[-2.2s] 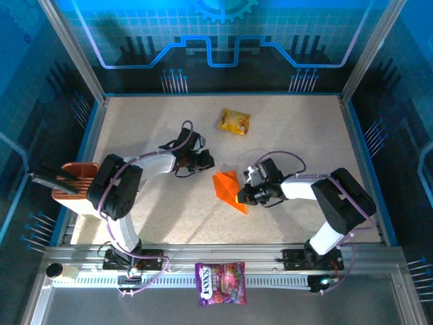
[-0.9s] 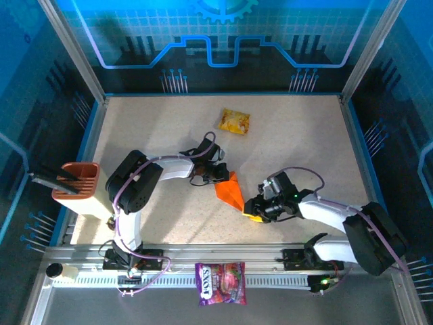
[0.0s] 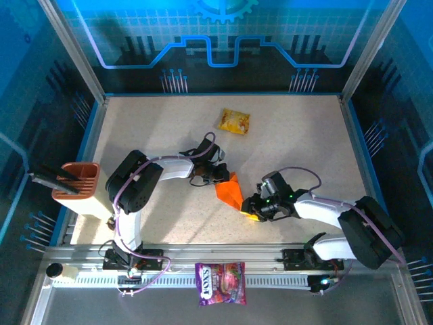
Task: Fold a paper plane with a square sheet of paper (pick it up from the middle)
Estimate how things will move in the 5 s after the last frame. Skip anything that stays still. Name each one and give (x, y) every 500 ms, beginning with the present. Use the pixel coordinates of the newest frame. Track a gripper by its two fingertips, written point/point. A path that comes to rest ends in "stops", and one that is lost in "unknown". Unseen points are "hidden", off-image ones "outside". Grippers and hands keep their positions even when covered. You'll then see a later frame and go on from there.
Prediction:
orange folded paper: (230, 191) (230, 191) (229, 191) (233, 187) (239, 182) (244, 178) (246, 178) (243, 184) (241, 189) stops
robot's left gripper: (227, 181)/(228, 180) (227, 181)/(228, 181) (227, 182)/(229, 181) (225, 169)/(231, 167) (218, 173)/(224, 170) (194, 168)/(200, 164) (184, 176)/(192, 172) (181, 182)/(189, 178) (180, 184)/(188, 179) (184, 181)/(191, 176) (187, 182)/(193, 177)
robot's right gripper: (241, 211)/(248, 215) (239, 202)/(243, 205) (242, 202)/(242, 203) (246, 197)/(246, 197) (251, 194)/(252, 194) (260, 181)/(260, 181) (251, 192)/(251, 192) (233, 213)/(240, 209) (220, 209)/(234, 203) (234, 190)/(244, 190) (237, 199)/(240, 200)

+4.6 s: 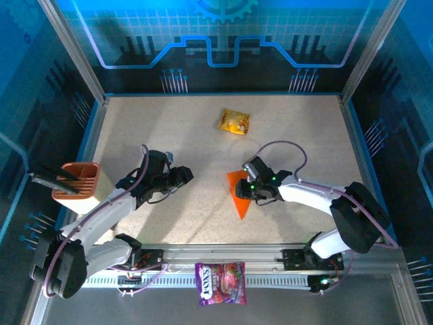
robot's left gripper: (185, 181)/(192, 176) (187, 182)/(193, 177) (191, 183)/(196, 179) (219, 181)/(222, 180) (233, 180)/(234, 180) (231, 186)/(232, 186) stops
robot's right gripper: (238, 192)/(244, 193) (235, 198)/(238, 199) (228, 192)/(230, 193) (253, 169)/(255, 170) (246, 179)/(250, 181) (248, 185)/(253, 188) (247, 191)/(254, 196) (242, 194)/(247, 198) (240, 183)/(244, 187) (239, 185)/(242, 187) (238, 183)/(241, 184)

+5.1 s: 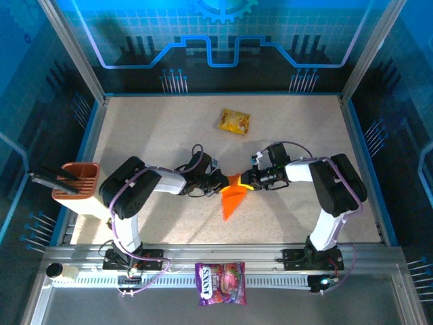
orange folded paper: (233, 193) (235, 191) (237, 188) (239, 187) (240, 186) (240, 186) (240, 186) (241, 186) (242, 187) (241, 185) (242, 183)
robot's left gripper: (229, 186)/(229, 185) (227, 187)/(229, 185) (228, 186)/(234, 186) (234, 199)/(242, 205) (229, 200)/(237, 206) (228, 201)/(234, 205) (229, 202)/(233, 205) (230, 202)/(232, 204) (231, 203)/(232, 204) (231, 204)/(232, 205) (237, 203)/(238, 203)
robot's right gripper: (238, 183)/(241, 185) (240, 184)/(240, 185) (247, 184)/(248, 184) (249, 180)/(249, 180) (249, 179)/(249, 179) (249, 179)/(249, 179) (249, 179)/(249, 179) (249, 179)/(249, 179) (253, 177)/(255, 180) (268, 175)/(272, 180) (268, 177)/(272, 180)

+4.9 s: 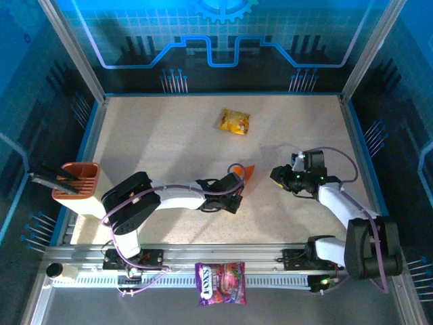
robot's left gripper: (235, 203)/(235, 203) (239, 203)/(240, 204) (239, 205)/(240, 205) (239, 205)/(240, 205) (239, 204)/(240, 204) (239, 204)/(240, 204) (239, 204)/(240, 204) (239, 204)/(240, 204) (239, 204)/(240, 204) (238, 203)/(242, 204) (228, 191)/(231, 191)
robot's right gripper: (270, 175)/(274, 179) (257, 182)/(260, 184) (247, 186)/(248, 187) (244, 184)/(245, 185) (246, 182)/(247, 183) (247, 187)/(248, 187) (245, 183)/(245, 184) (242, 182)/(243, 183) (241, 183)/(241, 183) stops

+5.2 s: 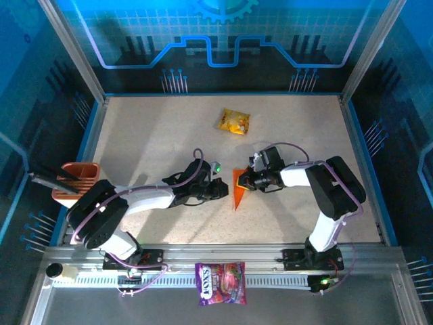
orange folded paper: (239, 185) (239, 186) (239, 188) (239, 189) (239, 188) (239, 189) (239, 190) (239, 191) (240, 191) (240, 192) (237, 195)
robot's left gripper: (228, 192)/(229, 191) (242, 193)/(242, 192) (241, 197)/(242, 197) (238, 204)/(238, 204) (243, 198)/(243, 198) (241, 205)/(241, 205) (239, 215)/(240, 215) (229, 224)/(230, 224) (240, 199)/(240, 199) (241, 200)/(241, 200) (234, 206)/(234, 206)

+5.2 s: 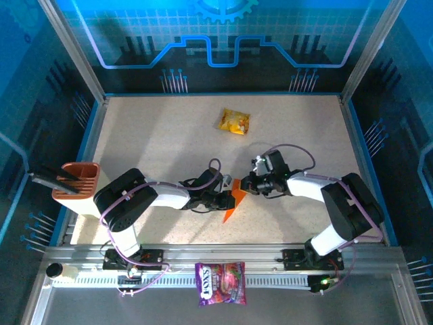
robot's left gripper: (234, 206)/(234, 206) (234, 206)/(234, 206) (234, 206)/(234, 206) (234, 206)/(234, 206) (237, 202)/(237, 202) (244, 202)/(244, 202) (233, 214)/(233, 214) (225, 225)/(226, 225) (229, 208)/(230, 208) (239, 202)/(239, 202) (237, 203)/(237, 203)
robot's right gripper: (240, 188)/(240, 188) (247, 188)/(247, 188) (259, 177)/(260, 177) (240, 191)/(240, 191) (242, 190)/(243, 190) (243, 190)/(243, 190) (243, 190)/(243, 190) (243, 190)/(243, 190) (243, 190)/(243, 190) (243, 189)/(244, 189) (243, 184)/(244, 184)

